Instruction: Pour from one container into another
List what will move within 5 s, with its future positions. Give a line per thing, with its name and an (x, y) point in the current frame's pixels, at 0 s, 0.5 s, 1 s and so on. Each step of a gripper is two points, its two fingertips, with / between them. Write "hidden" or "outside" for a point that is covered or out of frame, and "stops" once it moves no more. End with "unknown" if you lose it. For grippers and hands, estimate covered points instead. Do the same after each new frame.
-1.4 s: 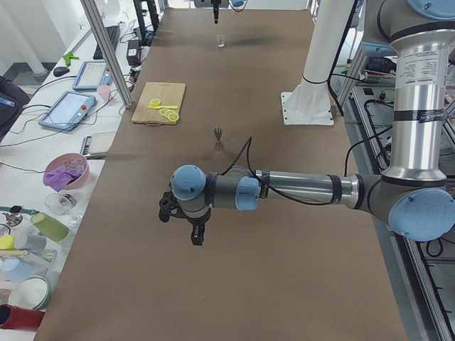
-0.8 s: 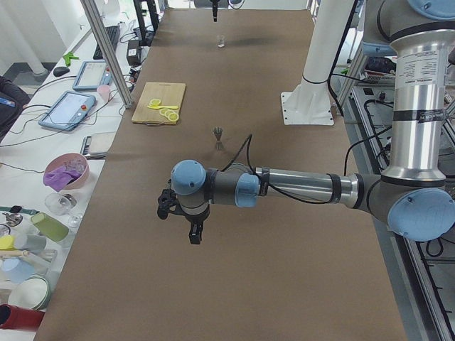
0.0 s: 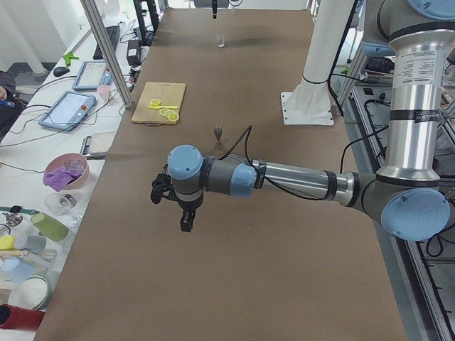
robot's left gripper: (190, 227)/(196, 203) (186, 228)/(194, 203) (177, 218)/(186, 195) (171, 205)/(180, 182) (173, 185)/(179, 163) (181, 156)/(187, 137) (192, 138)/(196, 121) (201, 130)/(204, 114) (211, 130)/(214, 115) (223, 131)/(225, 117) (227, 137)/(228, 123)
robot's right gripper: (215, 19)/(215, 14) (217, 19)/(215, 14) (218, 20)/(214, 15) (217, 24)/(210, 20) (219, 21)/(211, 18) (226, 20)/(215, 18) (226, 21)/(215, 20) (229, 19)/(218, 19) (226, 19)/(216, 19) stops

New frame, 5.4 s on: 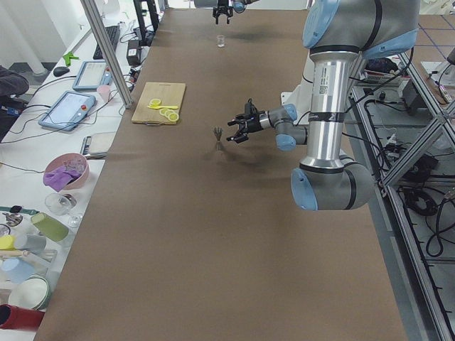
robot's left gripper: (226, 139)/(228, 125) (226, 143)/(227, 129) (226, 145)/(227, 131) (224, 143)/(225, 130) (221, 143)/(222, 130) (220, 144)/(221, 130) (219, 145)/(220, 131) (217, 146)/(218, 132) stops
robot's right gripper: (228, 25)/(218, 25) (230, 27)/(220, 26) (226, 30)/(217, 28) (224, 33)/(215, 29) (225, 35)/(216, 31) (228, 35)/(218, 32) (228, 36)/(219, 32) (226, 38)/(217, 34) (226, 40)/(217, 36) stops

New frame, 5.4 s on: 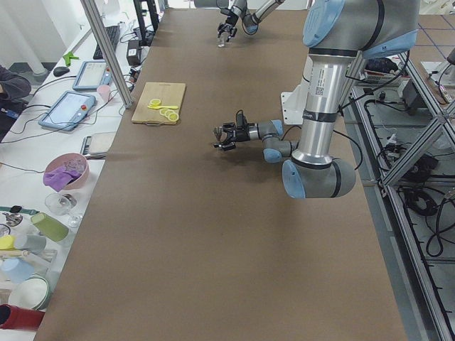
steel double-ended jigger: (218, 139) (218, 139) (218, 138) (218, 135) (212, 126) (203, 115) (195, 104) (193, 95) (193, 86) (193, 80) (193, 79)
small clear glass cup: (220, 41) (221, 41) (221, 41) (221, 42) (216, 44) (207, 48) (199, 52) stops
robot's left gripper: (214, 145)/(214, 132) (213, 145)/(214, 134) (212, 141)/(212, 137) (212, 139)/(212, 136) (212, 129)/(212, 126) (205, 117)/(205, 114) (190, 108)/(191, 105) (185, 100)/(185, 97) (186, 91)/(187, 89) (187, 84)/(188, 83) (187, 81)/(188, 81)
robot's right gripper: (227, 42)/(219, 39) (225, 43)/(218, 40) (223, 44)/(218, 42) (223, 44)/(218, 43) (219, 45)/(215, 43) (208, 47)/(204, 46) (198, 55)/(194, 53) (195, 59)/(192, 56) (194, 61)/(190, 58) (196, 60)/(192, 56) (198, 58)/(194, 55)

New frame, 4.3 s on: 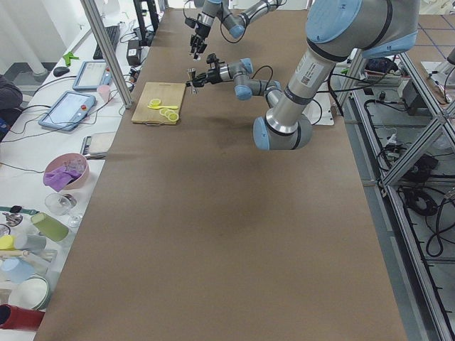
small clear glass cup: (196, 55) (198, 53) (200, 50) (200, 48) (198, 46) (196, 44) (190, 43) (188, 46) (188, 47) (191, 48) (195, 49)
robot's right gripper: (195, 60)/(191, 57) (197, 59)/(194, 56) (199, 56)/(195, 53) (199, 54)/(195, 50) (197, 51)/(193, 48) (196, 50)/(191, 47) (191, 49)/(186, 46) (186, 52)/(181, 48) (187, 54)/(182, 50) (193, 55)/(188, 51) (197, 56)/(191, 53)

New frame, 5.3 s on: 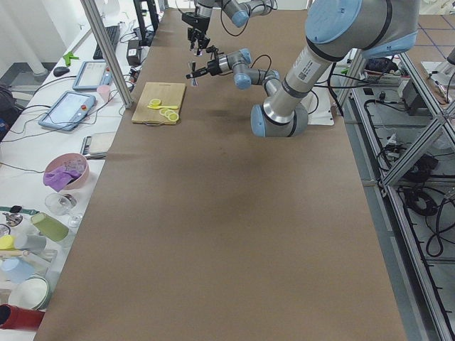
small clear glass cup: (197, 49) (197, 48) (196, 47) (194, 45) (191, 44) stops

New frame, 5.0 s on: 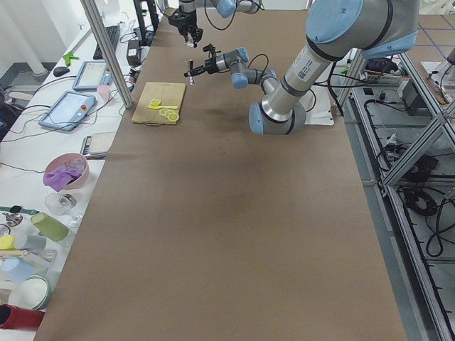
small clear glass cup: (191, 41) (191, 41) (191, 41) (191, 40) (191, 39) (192, 38) (192, 39) (191, 40) (190, 40) (189, 35) (188, 29)
robot's right gripper: (195, 49)/(188, 46) (194, 49)/(187, 47) (196, 48)/(188, 45) (197, 46)/(189, 44) (198, 45)/(190, 43) (198, 44)/(190, 42) (198, 46)/(190, 43) (197, 47)/(189, 45) (196, 47)/(189, 45) (193, 43)/(185, 40) (195, 35)/(188, 32)

